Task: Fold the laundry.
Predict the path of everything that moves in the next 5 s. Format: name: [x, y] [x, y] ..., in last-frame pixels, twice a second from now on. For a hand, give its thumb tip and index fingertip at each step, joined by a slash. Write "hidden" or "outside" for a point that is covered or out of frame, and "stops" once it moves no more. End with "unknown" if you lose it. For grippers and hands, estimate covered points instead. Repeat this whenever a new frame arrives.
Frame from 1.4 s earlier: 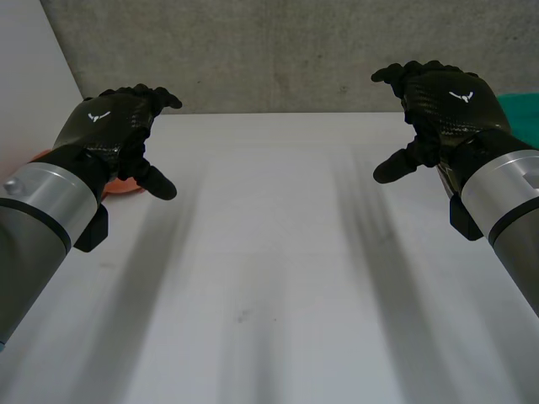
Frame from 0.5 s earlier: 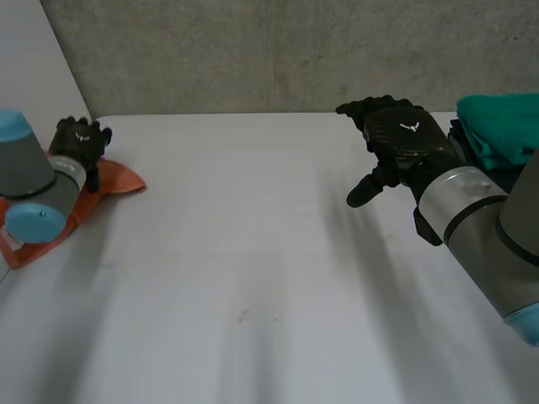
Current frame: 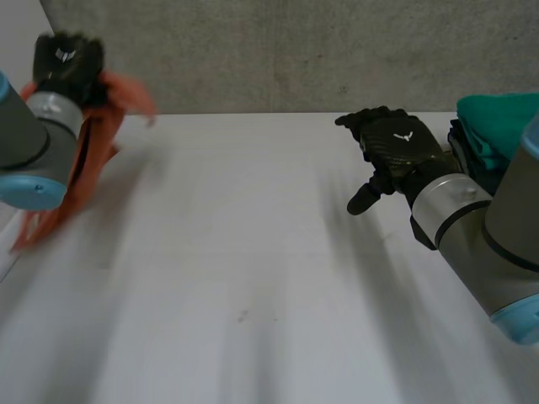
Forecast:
orange towel: [74, 151] [168, 186] [262, 220] [291, 221] [277, 251] [273, 257] [277, 246] [265, 189] [274, 248] [265, 178] [257, 167]
left robot hand: [101, 98]/[99, 72] [135, 165]/[143, 114] [168, 231]/[186, 157] [189, 252]/[200, 176] [124, 211]/[119, 124] [136, 211]/[133, 137] [200, 240]/[210, 194] [130, 176]/[126, 143] [145, 256]/[144, 226] [120, 130]/[113, 99] [105, 164]/[89, 140]
right robot hand: [351, 210]/[338, 122] [337, 234]/[320, 166] [322, 259]/[303, 210] [296, 178]/[279, 151] [215, 268]/[163, 206] [235, 282]/[185, 220] [324, 247]/[299, 207] [394, 155]/[388, 135] [387, 258]/[369, 223] [388, 142]/[382, 124] [376, 168]/[362, 146]

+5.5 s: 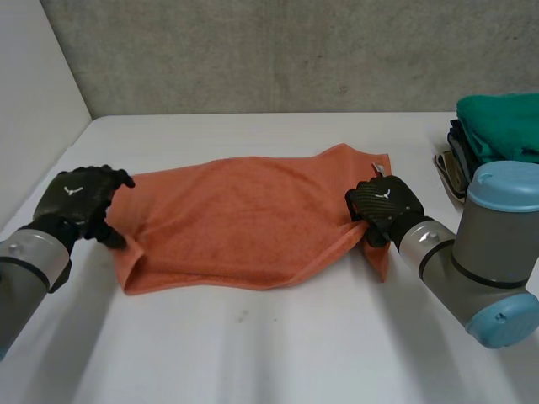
orange towel: [251, 221] [249, 221] [249, 221] [266, 218] [284, 196] [264, 143] [253, 125] [265, 175] [272, 201] [275, 211] [279, 221]
left robot hand: [123, 244]/[132, 184] [110, 281]/[137, 224] [105, 277]/[125, 240] [87, 248]/[96, 228] [73, 173]/[74, 162] [78, 116]/[79, 107] [70, 127]/[68, 117] [77, 171]/[74, 160] [90, 191]/[90, 171] [107, 195]/[112, 159] [125, 199]/[134, 147]
right robot hand: [371, 238]/[355, 218] [374, 243]/[358, 223] [374, 246]/[358, 226] [413, 233]/[393, 212] [455, 175]/[434, 152] [415, 119]/[402, 96] [393, 145]/[381, 122] [394, 212]/[387, 190] [398, 227]/[391, 200] [402, 206]/[394, 172] [406, 185]/[398, 143]

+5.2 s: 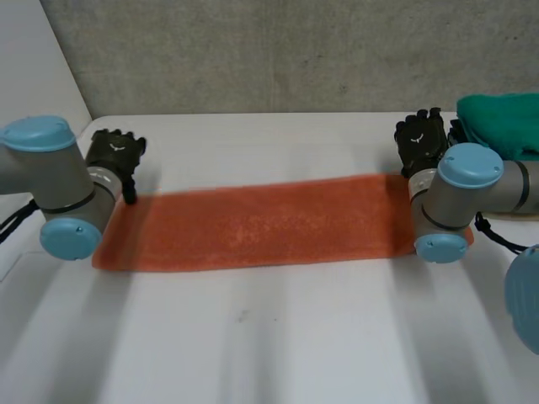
orange towel: [280, 225] [276, 225] [351, 238] [310, 241] [293, 239] [283, 240] [253, 242] [254, 242] [253, 241] [252, 240] [250, 238]
left robot hand: [131, 201]/[143, 142] [131, 213]/[144, 143] [120, 213]/[133, 137] [127, 222]/[138, 144] [151, 226]/[166, 146] [174, 225]/[191, 142] [188, 221]/[203, 139] [220, 238]/[240, 163] [214, 237]/[243, 158] [225, 233]/[268, 146] [234, 230]/[289, 136]
right robot hand: [408, 177]/[399, 132] [444, 237]/[436, 209] outside [247, 284]/[206, 252] [305, 244]/[265, 185] [363, 237]/[342, 191] [252, 249]/[227, 175] [293, 240]/[275, 168] [293, 253]/[269, 183] [281, 269]/[257, 204] [271, 281]/[248, 220]

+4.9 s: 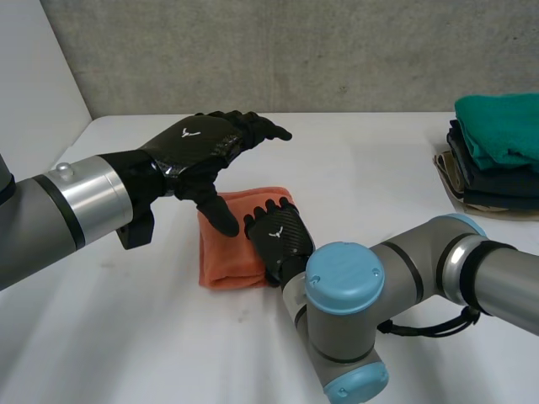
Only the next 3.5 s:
orange towel: [250, 238] [250, 237] [266, 165] [472, 105] [509, 109] [509, 114] stops
left robot hand: [233, 231]/[289, 136] [235, 228]/[287, 133] [220, 194]/[269, 94] [232, 182]/[272, 76] [238, 181]/[281, 70] [224, 103]/[259, 14] [55, 216]/[87, 145] [24, 195]/[37, 126]
right robot hand: [272, 282]/[248, 221] [269, 278]/[246, 218] [280, 162]/[260, 114] outside outside outside [352, 206]/[323, 124] [359, 206]/[338, 125]

